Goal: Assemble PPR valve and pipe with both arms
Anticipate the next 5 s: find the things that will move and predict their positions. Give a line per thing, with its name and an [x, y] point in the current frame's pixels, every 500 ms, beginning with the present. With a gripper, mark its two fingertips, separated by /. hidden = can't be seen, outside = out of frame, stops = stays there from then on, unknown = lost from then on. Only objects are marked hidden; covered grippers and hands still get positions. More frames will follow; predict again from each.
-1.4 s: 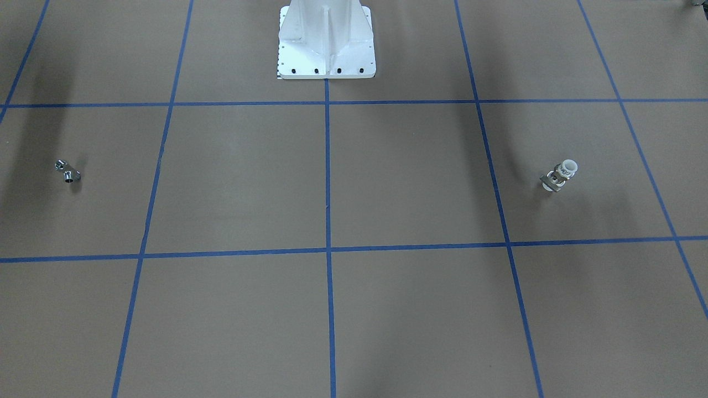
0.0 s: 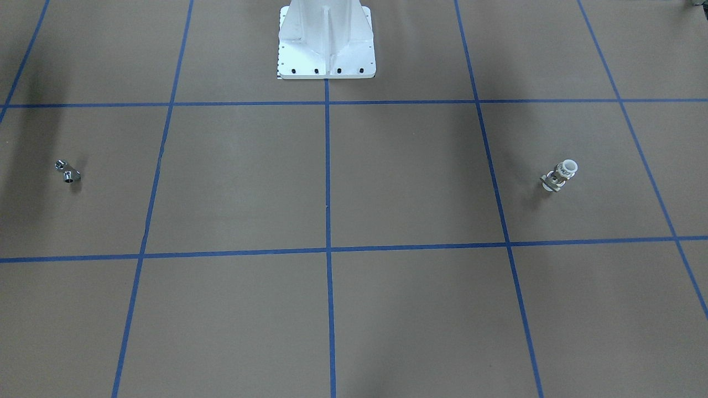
white PPR valve: [559, 176] [559, 176] [559, 176] [559, 176] [559, 176] [556, 174] [552, 171] [543, 169] [483, 170] [406, 172] [329, 175]
robot's left gripper: outside outside/[671, 113] [634, 154]/[594, 136] [589, 170]/[552, 153] [578, 184]/[541, 168] [575, 184]/[540, 168] [563, 182]/[546, 173] [552, 174]/[534, 166] [493, 174]/[474, 171] [395, 159]/[377, 162] [338, 175]/[319, 180]

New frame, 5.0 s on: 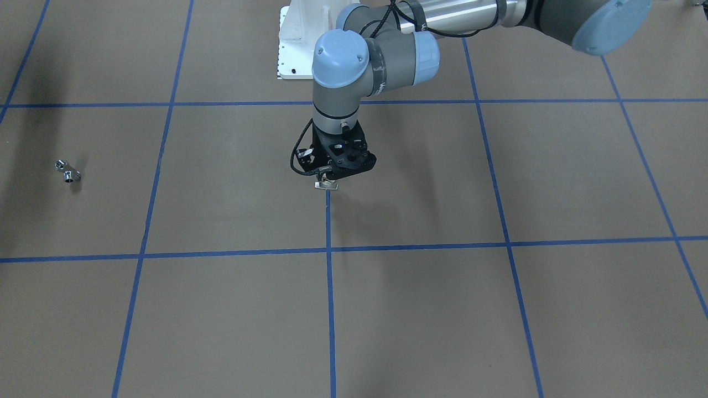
robot's left gripper: [338, 175]/[319, 181] [332, 189]/[313, 194] [334, 191]/[314, 194] [343, 186]/[303, 191] [381, 160]/[339, 159] [529, 130]/[482, 121] [706, 113]/[653, 99] outside stops
robot's right gripper: outside outside outside outside outside outside [41, 144]/outside [77, 149]/[34, 158] [77, 160]/[37, 168] [82, 169]/[49, 177] [79, 170]/[51, 177]

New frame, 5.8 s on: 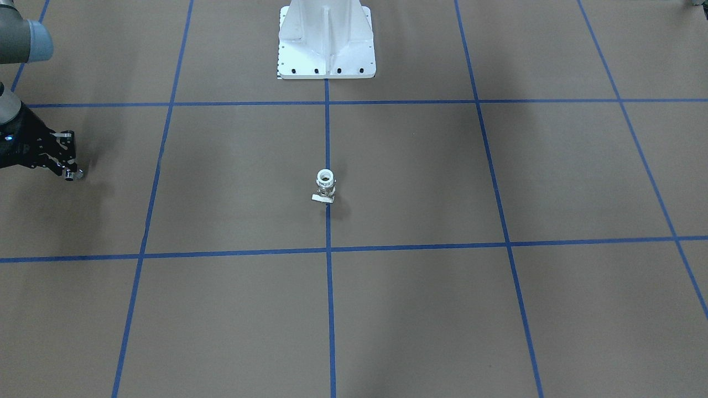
small chrome pipe fitting: [71, 171] [97, 171] [143, 168] [220, 158] [297, 148] [314, 158] [320, 167] stops
robot's right gripper: [75, 171]/[63, 174] [93, 167]/[80, 171] [145, 170]/[132, 173] [236, 146]/[222, 146] [305, 149]/[291, 147] [327, 162]/[314, 159] [326, 174]/[315, 168] stops

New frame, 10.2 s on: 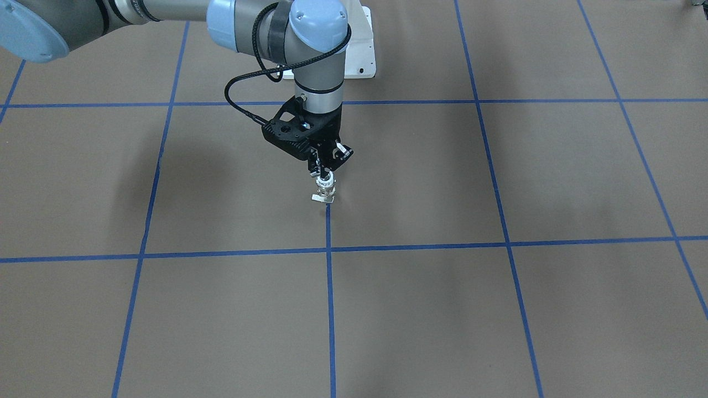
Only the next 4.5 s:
robot's right gripper: [323, 177]/[313, 171] [323, 176]/[313, 170] [324, 176]/[313, 169] [325, 175]/[312, 169] [328, 174]/[299, 161] [245, 183]/[200, 168] [92, 192]/[35, 186] outside outside outside

